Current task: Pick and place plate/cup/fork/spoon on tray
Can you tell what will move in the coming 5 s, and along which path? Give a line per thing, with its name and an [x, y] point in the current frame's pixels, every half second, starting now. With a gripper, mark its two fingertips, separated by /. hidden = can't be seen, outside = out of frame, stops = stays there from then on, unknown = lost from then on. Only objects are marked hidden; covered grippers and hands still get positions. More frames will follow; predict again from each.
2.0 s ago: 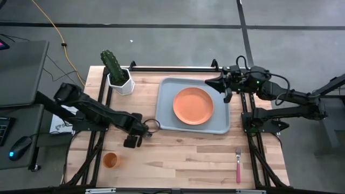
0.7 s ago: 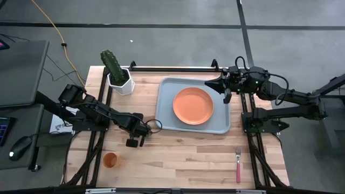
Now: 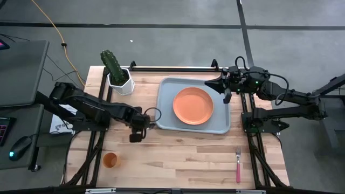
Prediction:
spoon with orange handle: [146, 130] [163, 111] [166, 105] stops
robot's left gripper: [142, 128]/[142, 128] [163, 110]/[163, 111] [170, 104]/[170, 104] [167, 102]/[167, 102] [163, 102]/[163, 102] [163, 102]/[164, 102] [162, 102]/[165, 102] [162, 95]/[166, 95] [166, 89]/[168, 94] [150, 95]/[148, 103] [149, 95]/[147, 103]

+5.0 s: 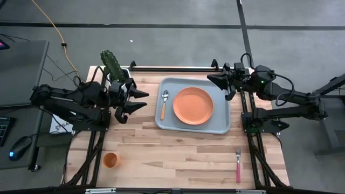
robot's right gripper: [208, 77]/[208, 77] [206, 78]/[206, 74] [203, 93]/[201, 85] [204, 97]/[202, 92] [222, 138]/[228, 136] [232, 160]/[240, 159] [236, 165]/[245, 163] [232, 167]/[241, 165] [231, 168]/[240, 166] [232, 170]/[238, 165] [230, 167]/[238, 165]

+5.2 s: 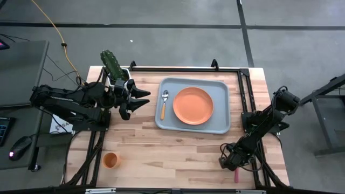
fork with pink handle: [237, 164] [235, 164] [234, 164] [232, 165] [225, 166] [211, 154] [191, 117] [189, 104] [188, 99] [188, 93] [188, 93]
robot's right gripper: [230, 167]/[238, 165] [232, 165]/[236, 165] [233, 165]/[235, 164] [232, 165]/[234, 164] [227, 169]/[228, 168] [208, 166]/[209, 165] [189, 133]/[189, 132] [188, 109]/[188, 108] [185, 94]/[185, 93] [186, 97]/[186, 96] [186, 97]/[186, 96]

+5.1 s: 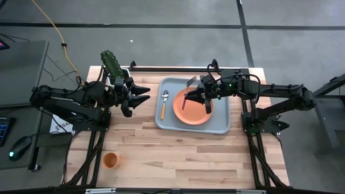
fork with pink handle: [188, 93] [177, 97] [167, 102] [168, 102] [171, 100] [172, 101] [170, 103] [167, 109] stops
robot's right gripper: [186, 97]/[186, 96] [182, 99]/[182, 98] [165, 103]/[165, 103] [166, 104]/[167, 104] [171, 102]/[172, 102] [172, 103]/[173, 103] [168, 108]/[170, 108] [167, 107]/[169, 107] [165, 98]/[165, 98] [164, 106]/[164, 106] [165, 108]/[165, 108]

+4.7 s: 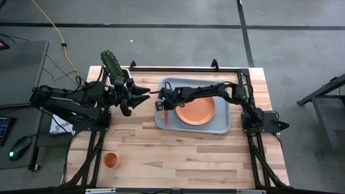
robot's right gripper: [164, 109]/[164, 109] [166, 107]/[166, 107] [165, 108]/[165, 108] [165, 105]/[165, 105] [167, 108]/[167, 108] [166, 109]/[166, 109] [168, 106]/[168, 106] [169, 104]/[169, 104] [173, 99]/[173, 99] [192, 100]/[192, 100] [197, 94]/[197, 94]

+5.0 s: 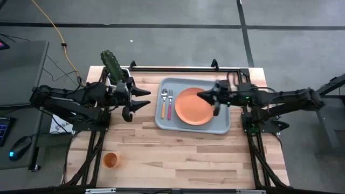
orange cup: [112, 160] [112, 160] [112, 160] [112, 160] [112, 160] [112, 160] [112, 160] [111, 159] [120, 153] [151, 120] [168, 94]
robot's left gripper: [151, 93]/[150, 101] [151, 95]/[151, 103] [151, 95]/[151, 102] [151, 95]/[151, 102] [132, 127]/[129, 134] [111, 143]/[109, 151] [112, 148]/[110, 155] [113, 151]/[112, 153] [117, 150]/[117, 150] [153, 105]/[153, 105] [165, 81]/[165, 81]
robot's right gripper: [197, 94]/[197, 94] [202, 90]/[202, 90] [202, 97]/[201, 94] [202, 99]/[201, 94] [201, 97]/[201, 92] [201, 98]/[201, 93] [201, 99]/[200, 94] [200, 99]/[200, 94] [200, 99]/[200, 94] [201, 97]/[201, 91] [201, 88]/[201, 85]

